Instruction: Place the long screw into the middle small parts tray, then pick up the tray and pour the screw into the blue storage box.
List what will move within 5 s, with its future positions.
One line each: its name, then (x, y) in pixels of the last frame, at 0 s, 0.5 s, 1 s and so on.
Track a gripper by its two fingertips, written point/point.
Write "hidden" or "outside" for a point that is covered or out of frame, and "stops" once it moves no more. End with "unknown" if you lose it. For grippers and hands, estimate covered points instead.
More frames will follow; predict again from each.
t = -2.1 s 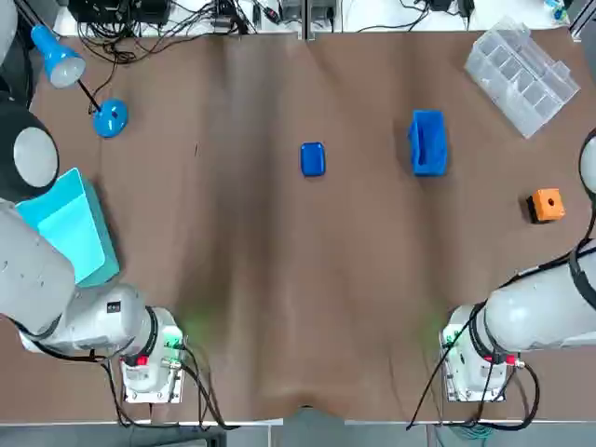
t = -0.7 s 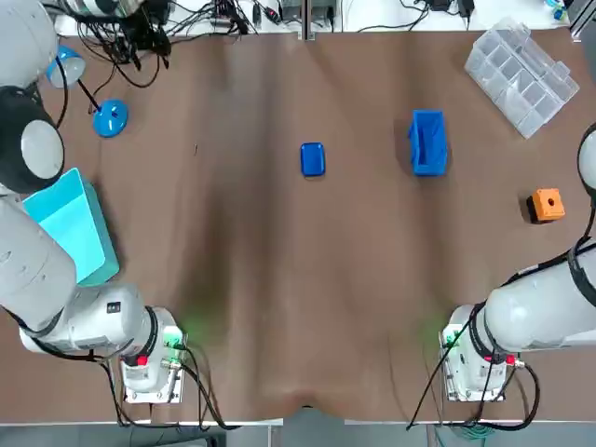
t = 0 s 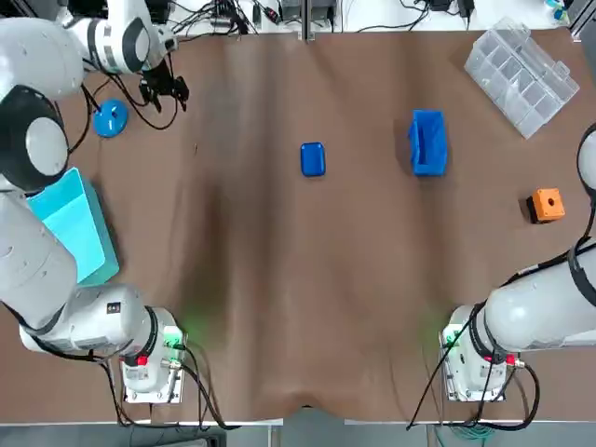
long dark screw: (196, 150) (196, 150) (196, 150) (196, 150) (196, 150) (196, 150) (196, 150) (195, 150) (195, 152) (197, 147) (210, 129)
left gripper: (159, 113)/(184, 111) (168, 130)/(192, 129) (172, 139)/(195, 137) (177, 147)/(199, 145) (181, 151)/(201, 149) (184, 154)/(202, 153) (186, 156)/(200, 155) (191, 155)/(197, 154) (192, 155)/(196, 154) (195, 150)/(198, 149) (208, 131)/(212, 130)

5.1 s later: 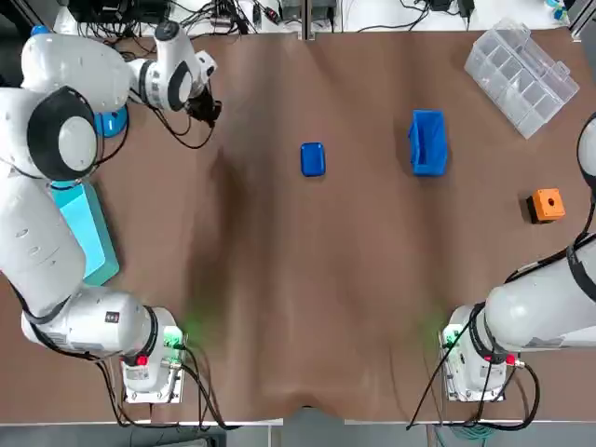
long dark screw: (212, 126) (246, 114) (281, 119) (303, 136) (310, 151) (312, 159) stops
left gripper: (210, 128)/(214, 127) (245, 116)/(248, 115) (279, 121)/(282, 120) (301, 137)/(305, 136) (308, 151)/(312, 150) (305, 153)/(317, 152) (285, 131)/(308, 125) (248, 96)/(276, 87) (197, 59)/(228, 52) (131, 45)/(163, 39) (108, 41)/(140, 36)
right gripper: outside outside outside outside outside outside outside outside (409, 37)/(434, 38) (367, 72)/(389, 72) (336, 112)/(355, 113)

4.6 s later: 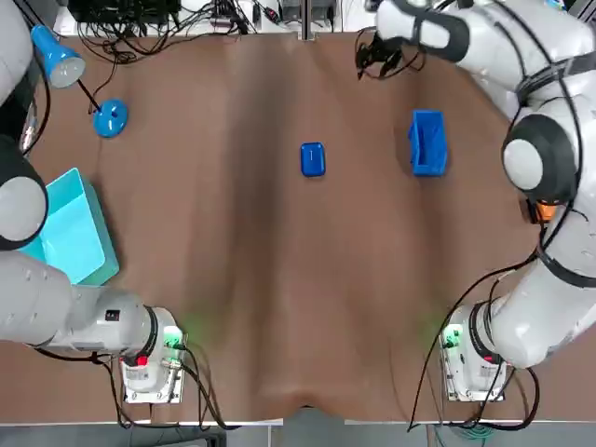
left gripper: (117, 43)/(149, 36) (105, 40)/(138, 36) stops
right gripper: (359, 79)/(381, 79) (331, 120)/(348, 121) (323, 134)/(339, 136) (316, 148)/(330, 152) (312, 156)/(325, 161) (313, 156)/(324, 161) (315, 156)/(324, 161) (315, 157)/(324, 162) (317, 159)/(323, 161) (318, 158)/(322, 160) (318, 153)/(322, 155)

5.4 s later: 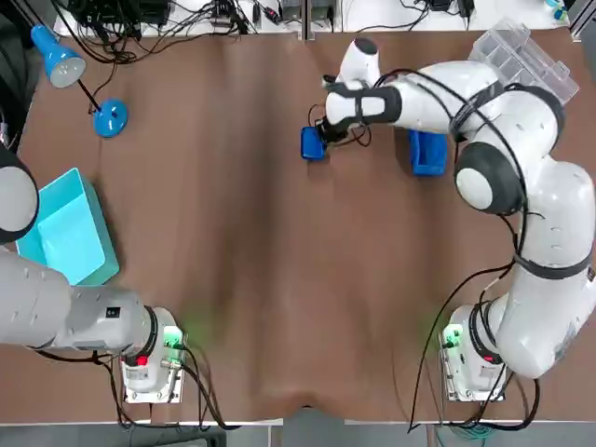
long dark screw: (313, 145) (332, 106) (364, 86) (394, 79) (418, 83) (429, 103) (437, 112) (445, 117) hidden hidden hidden
small blue parts tray: (313, 143) (332, 104) (365, 83) (395, 77) (419, 81) (429, 101) (438, 110) (446, 115) stops
right gripper: (321, 143)/(325, 145) (342, 103)/(346, 105) (374, 82)/(378, 84) (405, 75)/(409, 77) (429, 79)/(432, 81) (440, 96)/(444, 98) (449, 104)/(452, 106) (457, 108)/(460, 110) stops

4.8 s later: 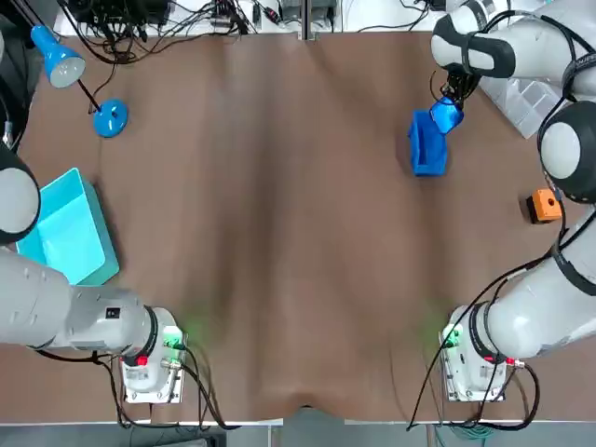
small blue parts tray: (446, 116) (449, 117) (448, 120) (450, 122) (449, 124) (445, 127) (445, 128) (442, 131) (440, 135) (442, 126) (418, 116)
right gripper: (455, 107)/(459, 109) (457, 107)/(461, 109) (456, 109)/(460, 111) (458, 110)/(462, 112) (456, 111)/(460, 113) (452, 114)/(455, 116) (451, 115)/(455, 116) (449, 118)/(452, 119) (445, 122)/(449, 124) (447, 113)/(451, 115) (425, 106)/(428, 108)

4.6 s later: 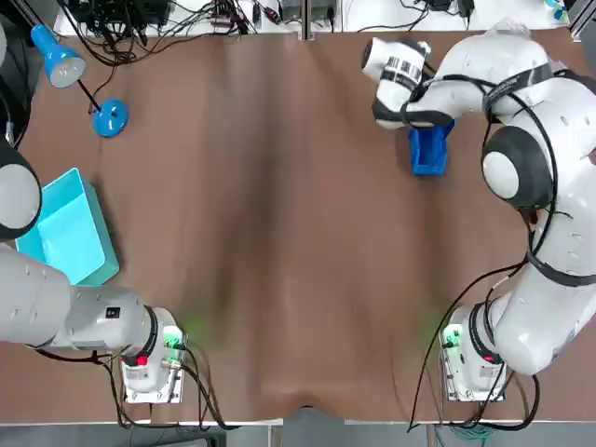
small blue parts tray: (442, 124) (412, 115) (381, 105) (353, 101) (334, 118) (316, 136) (308, 144) stops
left gripper: (114, 46)/(148, 44) (109, 40)/(143, 38) (104, 35)/(138, 32) (101, 31)/(134, 27) outside outside outside outside outside outside outside
right gripper: (448, 111)/(452, 113) (419, 104)/(422, 106) (389, 98)/(393, 100) (362, 97)/(366, 99) (343, 115)/(347, 117) (324, 133)/(328, 135) (316, 140)/(322, 143) (312, 139)/(325, 144) (319, 126)/(340, 130) (367, 65)/(395, 67) (428, 19)/(460, 20)

